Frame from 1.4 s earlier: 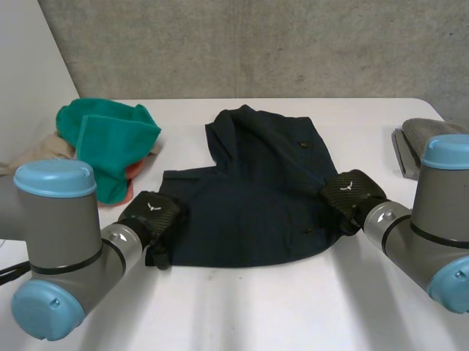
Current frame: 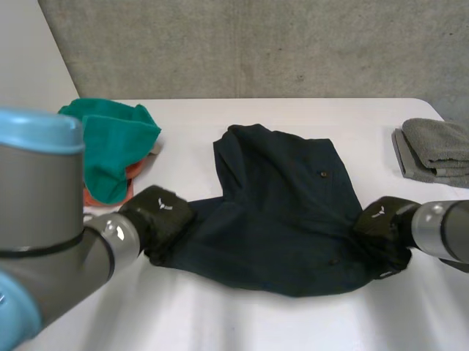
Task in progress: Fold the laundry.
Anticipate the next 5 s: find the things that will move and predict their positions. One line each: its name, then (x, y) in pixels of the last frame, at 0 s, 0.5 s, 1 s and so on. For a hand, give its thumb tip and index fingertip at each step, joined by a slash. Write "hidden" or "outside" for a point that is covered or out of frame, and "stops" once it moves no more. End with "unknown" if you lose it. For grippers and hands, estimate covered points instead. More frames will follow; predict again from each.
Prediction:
dark navy shorts: (277, 221) (262, 140) (236, 148) (187, 215) (157, 224) (157, 224) (150, 219) (169, 197) (195, 170) (245, 175) (248, 123)
left robot hand: (160, 259)/(186, 233) outside outside (144, 51)/(147, 9) (106, 126)/(125, 69) (91, 247)/(114, 203) (90, 273)/(113, 244) (97, 224)/(120, 196) (106, 162)/(129, 132) (161, 126)/(180, 102) (190, 106)/(204, 81)
right robot hand: (374, 267)/(357, 241) outside outside (346, 96)/(337, 53) (290, 218)/(271, 176) (252, 307)/(228, 269) (226, 281)/(207, 253) (278, 219)/(260, 194) (349, 154)/(330, 128) (374, 139)/(358, 117) (371, 107)/(359, 88)

